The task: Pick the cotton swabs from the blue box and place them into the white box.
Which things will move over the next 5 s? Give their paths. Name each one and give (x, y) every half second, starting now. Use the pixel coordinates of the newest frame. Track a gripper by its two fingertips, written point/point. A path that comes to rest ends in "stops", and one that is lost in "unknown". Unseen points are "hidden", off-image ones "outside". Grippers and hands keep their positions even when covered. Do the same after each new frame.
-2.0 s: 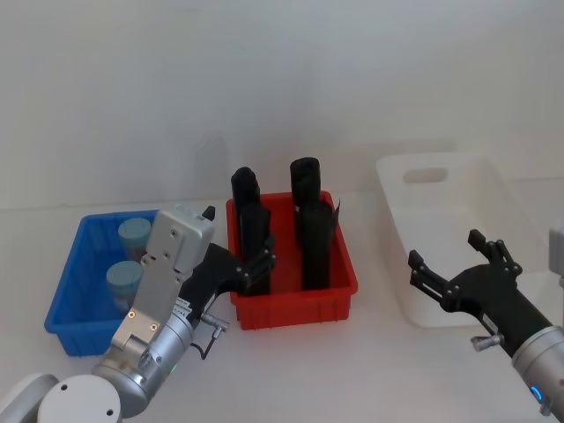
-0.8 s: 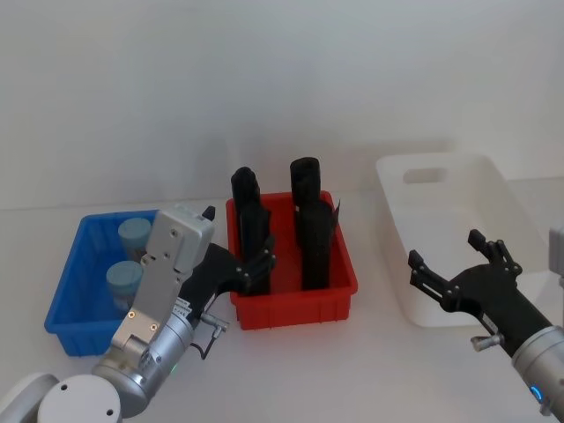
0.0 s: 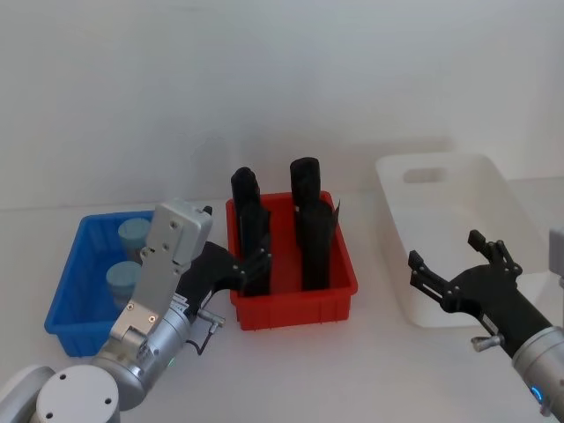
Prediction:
cotton swab jar with blue lid: (127, 288) hidden hidden (127, 288) (126, 288) (126, 287) (125, 282) (131, 264) (159, 242) (196, 229) (215, 223)
robot's left gripper: (208, 214)/(264, 240) (173, 226)/(227, 247) (136, 242)/(189, 258) (111, 259)/(163, 270) (97, 266)/(148, 274) (101, 267)/(144, 274) (105, 266)/(138, 271) (108, 239)/(142, 248) (143, 209)/(176, 224) (187, 193)/(217, 213) (210, 187)/(239, 209)

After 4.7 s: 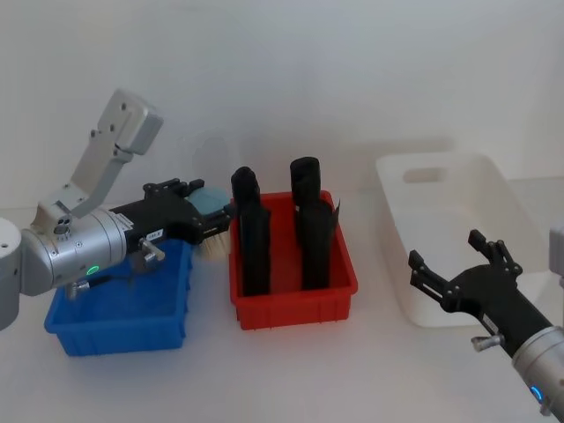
cotton swab jar with blue lid: (211, 224) (218, 222) (225, 221) (228, 220) (228, 220) (228, 220) (228, 220) (228, 220) (228, 219) (230, 218) (245, 211)
robot's left gripper: (199, 189)/(229, 211) (213, 186)/(242, 208) (217, 185)/(246, 208) (218, 184)/(247, 207) (219, 184)/(247, 207) (219, 184)/(247, 207) (219, 184)/(247, 207) (219, 184)/(247, 207) (218, 184)/(246, 207) (212, 180)/(253, 213) (211, 179)/(253, 214)
robot's right gripper: (413, 255)/(470, 235) (413, 255)/(470, 235) (386, 258)/(442, 233) (339, 258)/(390, 225) (299, 257)/(346, 220) (262, 253)/(306, 213) (237, 248)/(280, 208) (218, 244)/(255, 209) (214, 239)/(239, 214) (212, 239)/(237, 215) (229, 230)/(255, 207)

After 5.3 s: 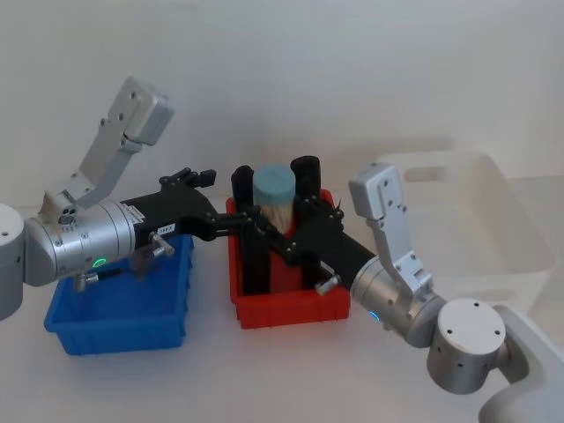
cotton swab jar with blue lid: (274, 202) (365, 179) (460, 164) (487, 175) (496, 202) (473, 274) (487, 278) stops
robot's left gripper: (211, 179)/(253, 214) (211, 179)/(253, 214) (211, 179)/(253, 214) (211, 179)/(253, 214) (211, 179)/(253, 214) (211, 179)/(253, 214) (211, 179)/(253, 214) (212, 180)/(254, 215) (214, 188)/(260, 223) (215, 198)/(266, 230) (214, 209)/(269, 237)
robot's right gripper: (259, 217)/(287, 197) (343, 195)/(376, 179) (433, 178)/(470, 169) (478, 186)/(513, 180) (480, 195)/(515, 189) (472, 199)/(526, 189) (475, 195)/(530, 184) (476, 194)/(531, 183) (458, 211)/(514, 197) (432, 236)/(489, 219) (413, 255)/(470, 235)

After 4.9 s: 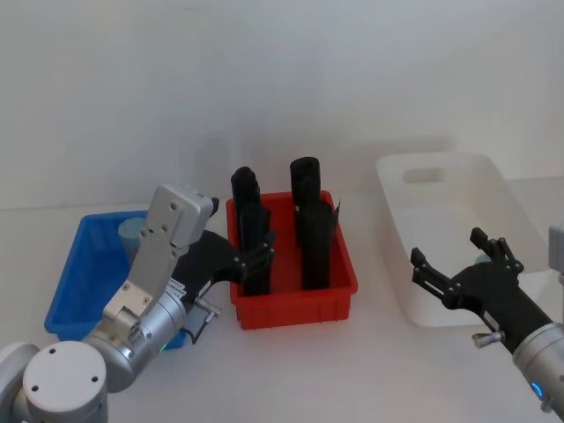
black roll of bags: (316, 245) (316, 245) (316, 245) (316, 245) (316, 245) (316, 245) (314, 244) (309, 241) (316, 220) (340, 175) (385, 142)
robot's right gripper: (415, 254)/(472, 233) (413, 256)/(470, 235) (409, 255)/(466, 234) (389, 250)/(441, 227) (352, 241)/(398, 217) (314, 235)/(356, 209) (286, 232)/(323, 207) (283, 224)/(304, 209) (290, 200)/(311, 186) (319, 141)/(344, 128) (366, 110)/(394, 97)

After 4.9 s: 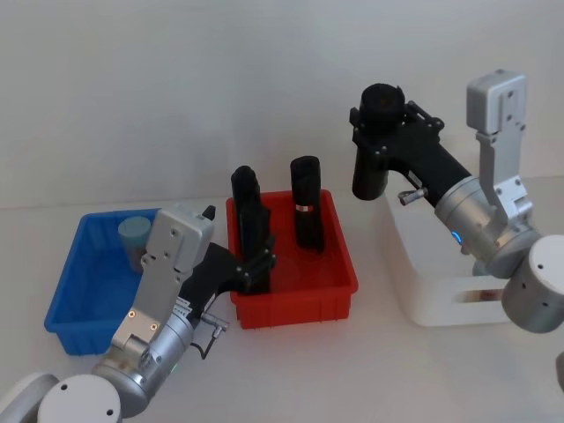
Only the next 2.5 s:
black roll of bags: (376, 142) (419, 145) (434, 173) (440, 228) (463, 244) (461, 246)
robot's right gripper: (359, 112)/(386, 99) (397, 115)/(425, 102) (411, 142)/(438, 130) (405, 162)/(450, 141) (403, 165)/(456, 142) (403, 166)/(456, 143)

